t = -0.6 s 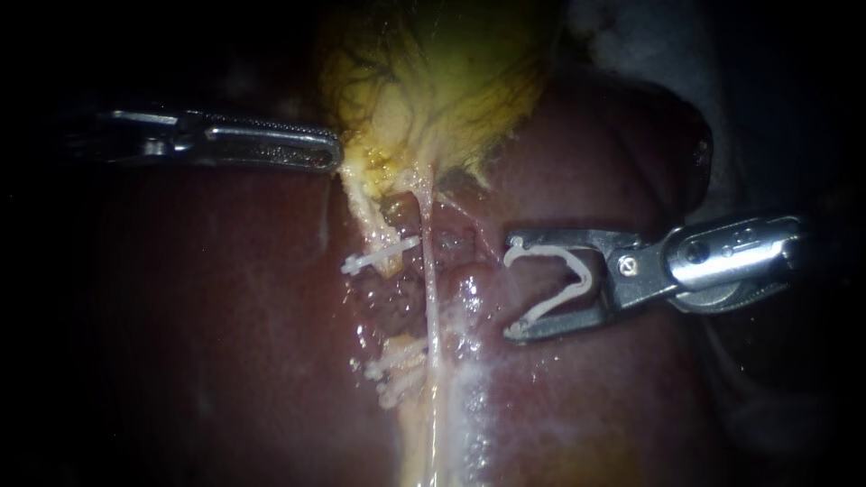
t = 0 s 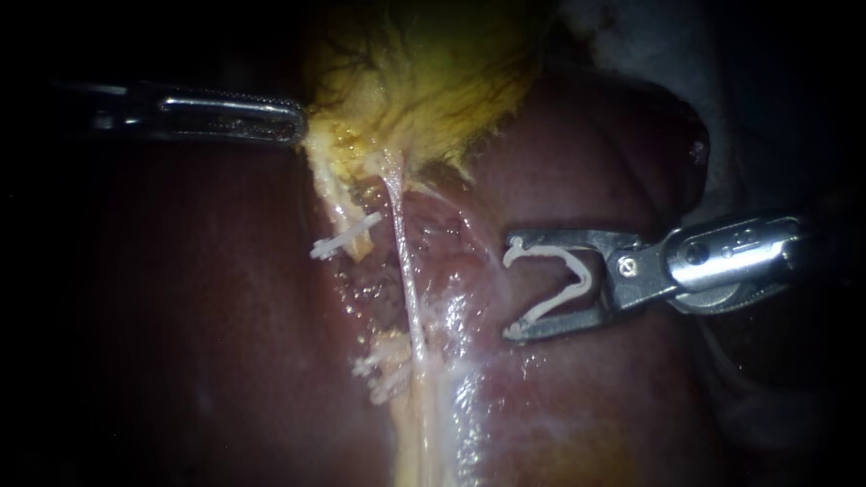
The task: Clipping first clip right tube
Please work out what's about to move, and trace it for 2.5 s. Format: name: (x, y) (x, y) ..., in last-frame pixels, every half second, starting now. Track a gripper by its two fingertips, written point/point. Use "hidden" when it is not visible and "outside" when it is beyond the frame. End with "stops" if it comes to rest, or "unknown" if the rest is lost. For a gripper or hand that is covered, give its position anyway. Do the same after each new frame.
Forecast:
white surgical clip: (548, 287) (503, 307) (470, 321) (436, 335) (415, 350) (412, 365)
right gripper: (510, 238)/(507, 335) (465, 265)/(464, 356) (431, 292)/(435, 370) (396, 318)/(407, 384) (374, 344)/(388, 397) (372, 369)/(383, 410)

